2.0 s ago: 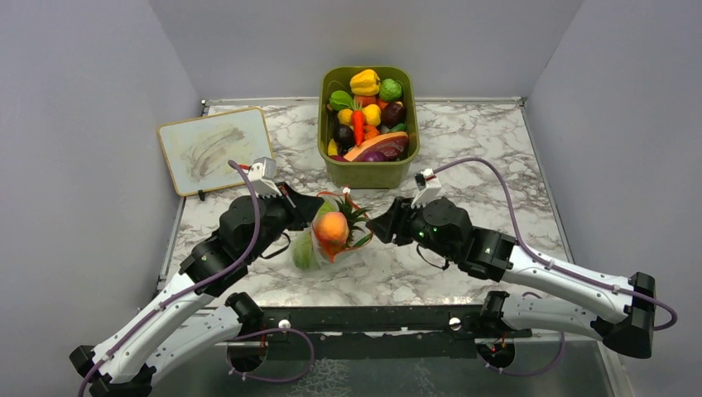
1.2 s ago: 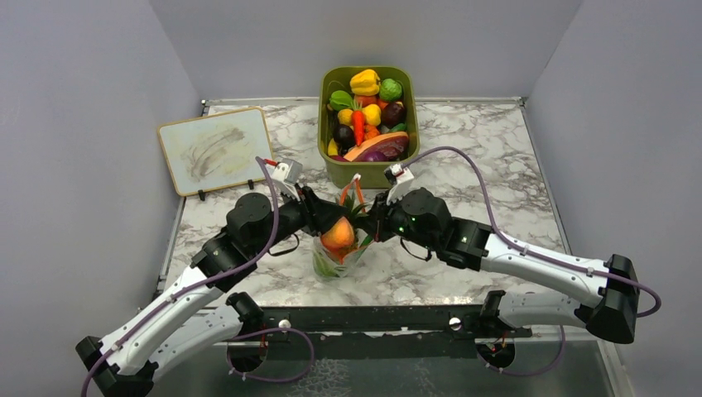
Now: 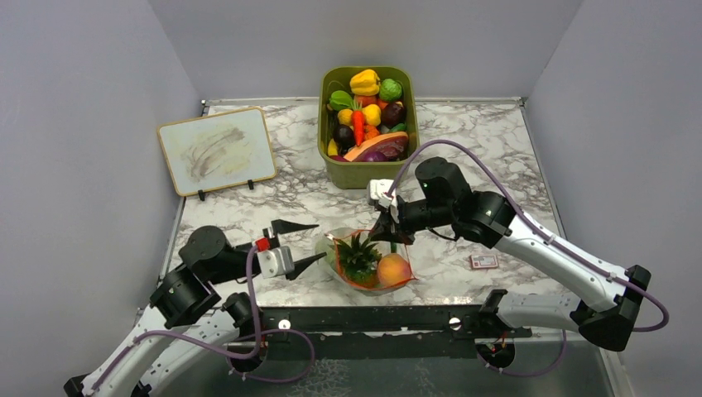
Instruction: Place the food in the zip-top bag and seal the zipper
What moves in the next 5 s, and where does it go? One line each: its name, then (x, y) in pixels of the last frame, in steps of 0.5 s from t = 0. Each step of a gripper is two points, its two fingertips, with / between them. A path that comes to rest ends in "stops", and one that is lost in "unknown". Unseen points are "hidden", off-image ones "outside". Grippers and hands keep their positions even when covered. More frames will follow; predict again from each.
clear zip-top bag with orange zipper: (365, 260) (369, 265) (368, 263) (368, 260) (369, 257) (371, 256) (373, 255) (369, 252) (369, 251) (371, 225) (373, 215)
orange peach: (393, 270) (403, 265) (402, 261) (401, 257) (401, 254) (402, 254) (403, 252) (401, 241) (399, 238) (398, 213) (401, 203)
small toy pineapple: (360, 262) (365, 267) (365, 261) (365, 256) (365, 254) (365, 257) (365, 256) (364, 246) (363, 243) (362, 223) (365, 214)
green cabbage: (331, 251) (330, 274) (331, 272) (331, 269) (334, 268) (340, 269) (344, 270) (345, 271) (344, 271) (350, 231) (351, 234)
green cabbage: hidden hidden hidden hidden (371, 275) hidden hidden (381, 267) (381, 267) hidden (396, 251)
robot's left gripper: (321, 227)/(327, 252) (328, 236)/(331, 259) (332, 253)/(332, 253) (330, 243)/(330, 243) (330, 242)/(330, 242) (333, 242)/(335, 252) (336, 251)/(337, 256) (335, 244)/(335, 244) (332, 241)/(332, 242) (329, 233)/(329, 234) (335, 201)/(336, 201)
robot's right gripper: (368, 238)/(368, 237) (365, 243)/(365, 242) (361, 239)/(362, 224) (380, 231)/(387, 211) (395, 237)/(398, 233) (392, 234)/(393, 233) (389, 233)/(390, 231) (400, 239)/(413, 224) (393, 220)/(408, 203) (392, 211)/(393, 210) (380, 181)/(381, 181)

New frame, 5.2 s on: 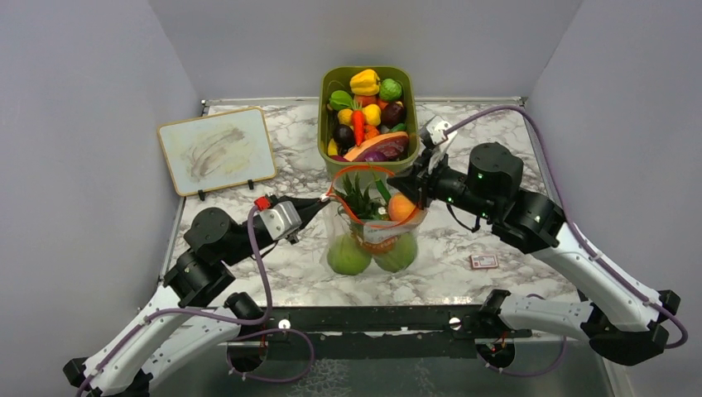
clear zip-top bag with orange zipper: (374, 220) (379, 216) (384, 211) (378, 231) (377, 242) (377, 245) (377, 245) (377, 245) (377, 245) (375, 245) (369, 247)
orange peach: (403, 207) (407, 209) (412, 210) (410, 231) (411, 247) (411, 255) (411, 255) (411, 255) (411, 257) (404, 259) (389, 265)
small toy pineapple: (367, 218) (371, 215) (375, 211) (374, 227) (376, 236) (378, 238) (378, 239) (378, 239) (378, 239) (373, 240) (363, 243)
green cabbage: (349, 254) (352, 242) (355, 229) (342, 247) (339, 252) (342, 245) stops
green cabbage: (396, 251) hidden hidden (376, 263) (376, 262) (375, 261) (375, 261) (375, 261) hidden hidden hidden
robot's left gripper: (330, 197)/(330, 197) (343, 198)/(343, 198) (344, 206)/(345, 206) (350, 212)/(350, 212) (353, 219)/(353, 219) stops
robot's right gripper: (387, 178)/(388, 178) (389, 180)/(390, 179) (403, 176)/(404, 175) (405, 193)/(409, 190) (391, 192)/(396, 187) (406, 198)/(414, 192) (402, 210)/(406, 206) (403, 214)/(407, 210) (397, 221)/(399, 219) (381, 226)/(382, 225) (359, 236)/(360, 234)

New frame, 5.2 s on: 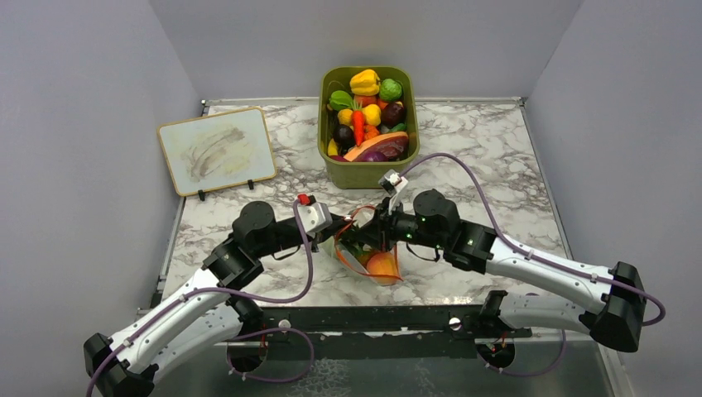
orange peach: (383, 268) (391, 262) (406, 263) (402, 260) (399, 257) (398, 255) (401, 255) (403, 255) (402, 247) (400, 238) (402, 240)
small toy pineapple: (359, 245) (361, 243) (373, 248) (371, 249) (369, 250) (369, 249) (369, 248) (370, 247) (367, 249) stops
green cabbage: (343, 245) (336, 248) (333, 258) (332, 258) (331, 259) (331, 259) (332, 258) (333, 258) (334, 264) (335, 271) (336, 270)
robot's left gripper: (352, 220)/(352, 220) (347, 224)/(347, 224) (349, 232)/(349, 232) stops
robot's right gripper: (354, 236)/(355, 234) (362, 228)/(364, 227) (373, 236)/(377, 232) (389, 233)/(394, 227) (354, 238)/(358, 233) (336, 243)/(340, 238) (345, 238)/(350, 233) (367, 237)/(372, 229) (349, 239)/(354, 222) (340, 237)/(341, 217) (341, 236)/(341, 227)

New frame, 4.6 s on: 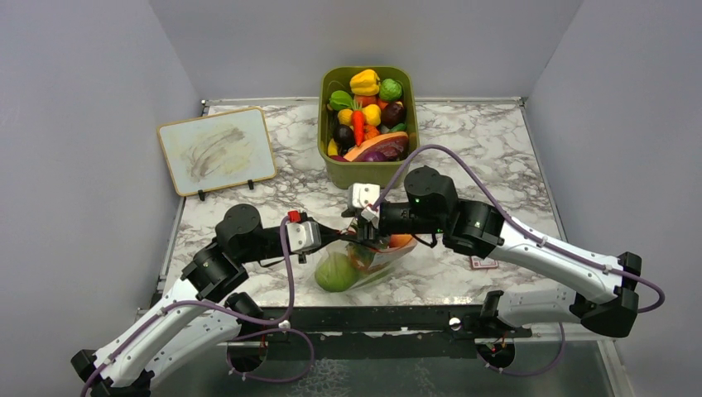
clear zip-top bag with orange zipper: (363, 261) (364, 260) (368, 257) (377, 259) (384, 261) (385, 262) (385, 263) (382, 265) stops
orange peach: (399, 237) (402, 240) (405, 247) (418, 252) (426, 254) (423, 250) (420, 247) (418, 249) (415, 251) stops
small toy pineapple: (364, 252) (367, 252) (371, 251) (379, 254) (385, 257) (387, 257) (389, 257) (386, 258) (382, 260) (378, 262) (378, 256)
green cabbage: (336, 272) (336, 269) (335, 265) (343, 266) (350, 268) (355, 271) (360, 275) (355, 276) (350, 277) stops
green cabbage: (374, 270) (374, 269) (373, 264) hidden hidden hidden (398, 273) (394, 274) (389, 276) stops
robot's left gripper: (347, 234)/(347, 234) (347, 235)/(347, 235) (345, 235)/(345, 235) (335, 234)/(335, 234) (330, 227)/(333, 239) (349, 233)/(350, 258) (352, 240)/(352, 241) (350, 239)/(350, 240) (345, 234)/(345, 237) (351, 227)/(352, 255) (352, 243)/(352, 243)
robot's right gripper: (340, 237)/(341, 217) (341, 237)/(341, 227) (340, 234)/(340, 232) (355, 234)/(355, 232) (374, 242)/(374, 240) (353, 245)/(352, 243) (353, 241)/(353, 239) (365, 239)/(366, 236) (379, 243)/(379, 241) (356, 244)/(356, 242) (365, 237)/(370, 219)

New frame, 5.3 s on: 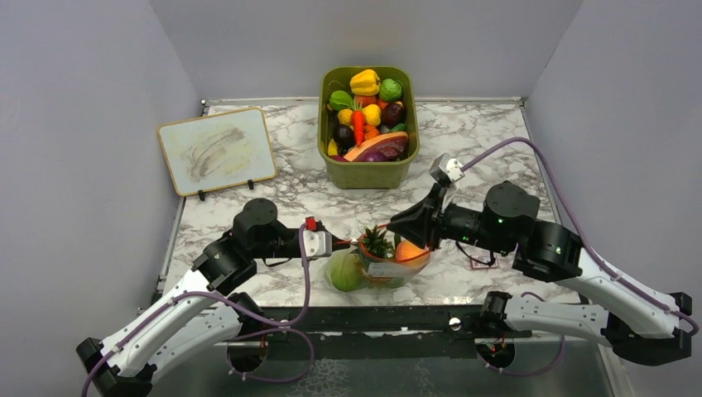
clear zip-top bag with orange zipper: (377, 260) (375, 260) (371, 261) (370, 261) (370, 259) stops
orange peach: (411, 252) (408, 256) (400, 261) (397, 262) (398, 260) (400, 258) (395, 258) (389, 259) (377, 266) (383, 259) (386, 258)
small toy pineapple: (377, 251) (376, 254) (371, 258) (368, 258) (369, 257) (370, 256) (366, 256) (359, 257) (348, 256) (356, 255) (358, 255)
robot's left gripper: (351, 245)/(351, 245) (351, 244)/(351, 245) (348, 243)/(348, 243) (343, 240)/(343, 240) (344, 238)/(344, 238) (346, 238)/(346, 239) (346, 239)/(346, 239) (335, 233)/(335, 234) (337, 233)/(337, 233) (333, 231)/(333, 231) (339, 230)/(339, 230)
robot's right gripper: (386, 224)/(389, 220) (367, 249)/(369, 245) (350, 259)/(352, 256) (345, 259)/(347, 256) (371, 249)/(382, 240) (360, 243)/(372, 231) (345, 244)/(346, 243) (339, 248)/(340, 247) (338, 256)/(338, 255) (345, 242)/(345, 241) (358, 258)/(362, 248)

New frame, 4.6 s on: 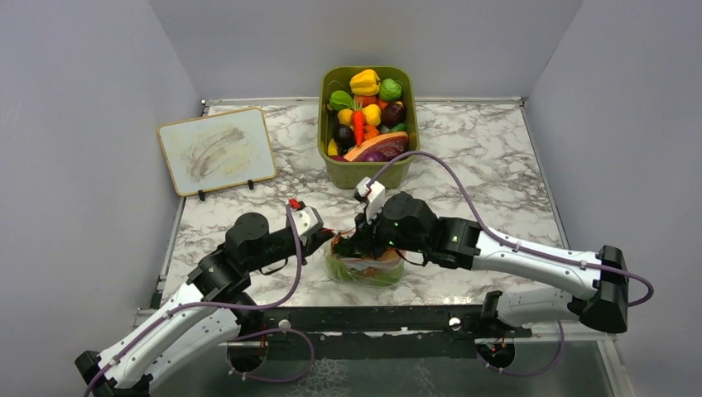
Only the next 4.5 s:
clear zip-top bag with orange zipper: (364, 260) (365, 260) (366, 260) (365, 259) (361, 257) (357, 255) (355, 255) (352, 254) (348, 252) (347, 251)
green cabbage: (343, 265) (344, 264) (345, 263) (344, 263) (340, 266) (336, 268) (328, 264) (320, 260) (314, 256) (313, 255)
robot's right gripper: (349, 241)/(351, 239) (357, 260)/(360, 250) (347, 251)/(351, 239) (332, 245)/(334, 242) (338, 240)/(339, 238) (344, 235)/(345, 233) (352, 235)/(355, 232) (361, 260)/(368, 242) (345, 257)/(353, 233) (344, 242)/(347, 234)

